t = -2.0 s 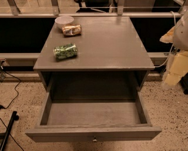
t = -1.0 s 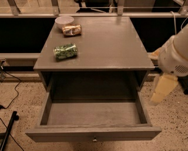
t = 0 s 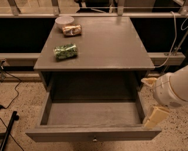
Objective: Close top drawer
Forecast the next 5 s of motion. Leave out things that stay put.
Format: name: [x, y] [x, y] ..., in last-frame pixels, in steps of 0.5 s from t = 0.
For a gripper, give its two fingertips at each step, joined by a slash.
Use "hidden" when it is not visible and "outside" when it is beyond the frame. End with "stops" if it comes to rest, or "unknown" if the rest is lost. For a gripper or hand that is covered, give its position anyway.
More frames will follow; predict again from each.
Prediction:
robot gripper with yellow fingers: [141, 80]/[144, 128] [138, 95]/[139, 134] [135, 117]/[135, 136] [132, 129]/[132, 134] [129, 134]/[129, 137] [128, 137]/[128, 141] [127, 139]/[127, 142] [122, 135]/[122, 138] [118, 131]/[118, 134] [117, 131]/[116, 134] [116, 130]/[116, 133]

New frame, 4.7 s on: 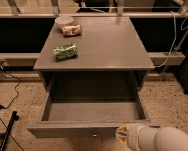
grey wooden top drawer: [94, 103] [94, 103] [94, 102] [93, 93] [93, 88] [93, 86] [93, 85] [93, 83] [93, 80] stops
robot gripper with yellow fingers: [116, 131]/[116, 134] [117, 130]/[116, 133] [119, 130]/[118, 132] [122, 121]/[121, 124] [118, 114]/[118, 116] [114, 109]/[113, 112] [113, 109]/[112, 112] [112, 106]/[112, 109] [112, 102]/[112, 105] [113, 100]/[113, 103] [115, 98]/[114, 101]

